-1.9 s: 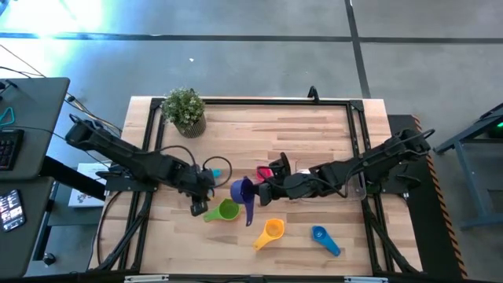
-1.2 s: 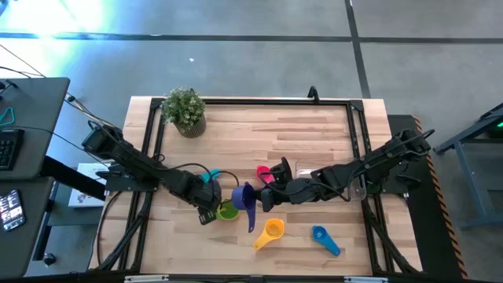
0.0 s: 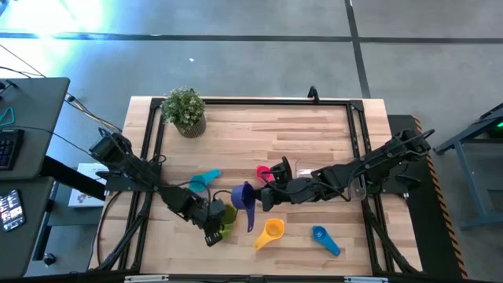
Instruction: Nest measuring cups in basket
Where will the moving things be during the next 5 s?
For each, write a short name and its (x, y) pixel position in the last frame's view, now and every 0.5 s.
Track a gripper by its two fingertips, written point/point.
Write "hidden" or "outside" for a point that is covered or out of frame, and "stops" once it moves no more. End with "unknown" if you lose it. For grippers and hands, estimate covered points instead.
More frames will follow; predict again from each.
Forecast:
purple measuring cup: (244, 201) (244, 201) (243, 200) (238, 190) (238, 165) (241, 161) (245, 163) (249, 155) (255, 133) (259, 120) (259, 120)
green measuring cup: (226, 218) (230, 210) stops
robot's left gripper: (217, 226)/(219, 231) (221, 230)/(223, 235) (217, 221)/(219, 226) (212, 200)/(213, 206) (204, 185)/(203, 190) (211, 172)/(212, 175) (220, 175)/(222, 178) (227, 178)/(231, 180) (234, 178)/(238, 180) (233, 184)/(237, 186) (235, 188)/(239, 190)
robot's right gripper: (248, 193)/(248, 193) (247, 193)/(247, 193) (247, 193)/(247, 193) (241, 179)/(241, 179) (240, 154)/(240, 154) (240, 143)/(240, 142) (242, 162)/(242, 162) (248, 137)/(248, 137) (259, 113)/(259, 113) stops

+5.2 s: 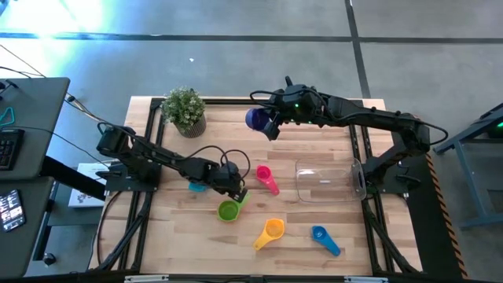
purple measuring cup: (259, 120) (259, 120) (259, 120) (259, 120) (259, 120) (259, 120) (255, 127) (249, 136) (244, 145) (229, 167) (227, 184)
robot's left gripper: (234, 189)/(239, 192) (237, 192)/(241, 195) (239, 195)/(242, 198) (236, 190)/(240, 193) (236, 197)/(240, 200) (240, 201)/(243, 204) (243, 193)/(247, 196) (237, 165)/(240, 168) (219, 145)/(221, 148) (202, 135)/(203, 137) (198, 138)/(199, 140)
robot's right gripper: (261, 111)/(261, 111) (261, 111)/(261, 111) (261, 111)/(261, 111) (261, 111)/(261, 111) (261, 111)/(261, 111) (261, 111)/(261, 111) (261, 114)/(261, 114) (258, 112)/(258, 111) (245, 133)/(245, 133) (226, 157)/(226, 157) (224, 173)/(224, 173)

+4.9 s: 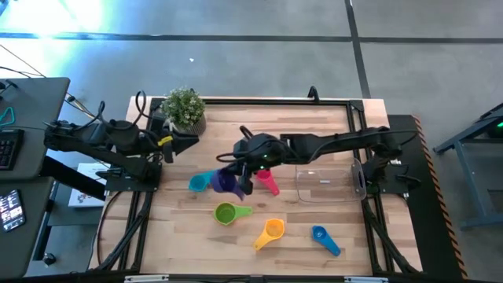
purple measuring cup: (226, 182) (229, 193) (231, 203) (235, 199) (241, 187) (242, 179) (242, 173) (243, 165) stops
green measuring cup: (231, 213) (231, 213) (231, 213) (231, 213) (231, 213) (231, 213) (231, 213) (233, 213) (241, 213) stops
robot's left gripper: (198, 137)/(199, 139) (198, 136)/(199, 138) (201, 138)/(203, 141) (201, 149)/(203, 152) (201, 177)/(204, 180) (203, 196)/(207, 199) (203, 203)/(208, 206) (207, 208)/(212, 211) (219, 209)/(224, 212) (224, 205)/(228, 207) (219, 183)/(223, 186)
robot's right gripper: (224, 171)/(224, 171) (228, 184)/(228, 184) (228, 196)/(228, 196) (233, 196)/(233, 196) (241, 177)/(241, 177) (242, 170)/(242, 170) (243, 165)/(243, 165) (244, 156)/(244, 156) (245, 153)/(245, 153) (247, 153)/(247, 153) (241, 153)/(241, 153)

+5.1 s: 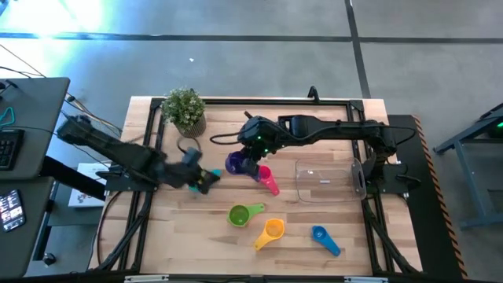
purple measuring cup: (242, 164) (243, 182) (243, 199) (244, 209) stops
robot's left gripper: (217, 176)/(220, 178) (201, 147)/(204, 148) (201, 144)/(203, 145) (201, 143)/(204, 144) (201, 141)/(203, 142) (200, 142)/(203, 143) (200, 142)/(203, 143) (201, 144)/(203, 145) (202, 147)/(204, 150) (203, 156)/(205, 160) (203, 164)/(205, 168)
robot's right gripper: (239, 155)/(239, 155) (233, 180)/(233, 180) (235, 194)/(235, 194) (236, 203)/(236, 203) (235, 205)/(235, 205) (236, 205)/(236, 205) (237, 207)/(235, 203) (239, 198)/(237, 193) (240, 184)/(242, 179) (254, 189)/(257, 185) (268, 204)/(273, 203)

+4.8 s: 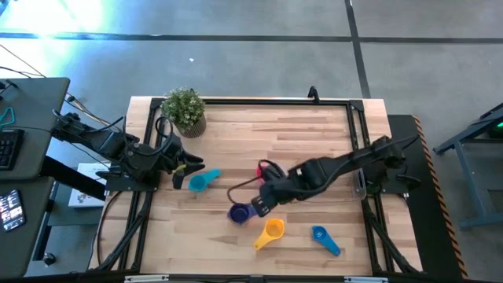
yellow measuring cup: (270, 233) (270, 233) (270, 233) (270, 233) (270, 233) (270, 232) (265, 223) (259, 208) (253, 201) (249, 206) (248, 213)
robot's left gripper: (203, 161)/(205, 165) (203, 164)/(204, 169) (203, 164)/(204, 169) (203, 164)/(204, 169) (203, 164)/(204, 169) (203, 164)/(204, 169) (203, 164)/(205, 168) (203, 164)/(205, 168) (203, 160)/(205, 162) (200, 143)/(203, 143) (200, 142)/(202, 142)
robot's right gripper: (262, 199)/(266, 196) (273, 214)/(278, 213) (276, 225)/(281, 225) (281, 232)/(286, 232) (281, 230)/(285, 230) (285, 230)/(285, 230) (285, 220)/(286, 220) (265, 192)/(265, 192) (245, 189)/(245, 189) (235, 196)/(235, 196) (235, 210)/(235, 210)

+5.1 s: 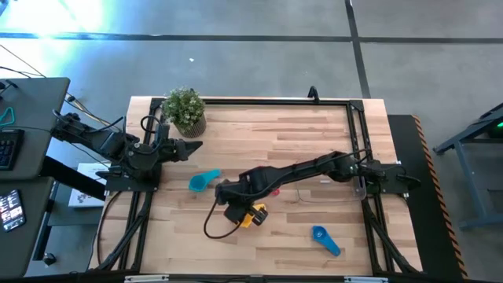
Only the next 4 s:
robot's left gripper: (200, 142)/(202, 142) (200, 142)/(202, 142) (200, 142)/(202, 142) (200, 142)/(202, 142) (199, 143)/(202, 143) (199, 143)/(202, 143) (199, 143)/(202, 143) (199, 143)/(202, 143) (197, 150)/(200, 152)
robot's right gripper: (235, 211)/(235, 211) (233, 205)/(233, 205) (234, 205)/(234, 205) (235, 206)/(234, 205) (236, 206)/(233, 203) (236, 203)/(233, 200) (237, 204)/(234, 201) (238, 200)/(236, 196) (242, 190)/(241, 186)

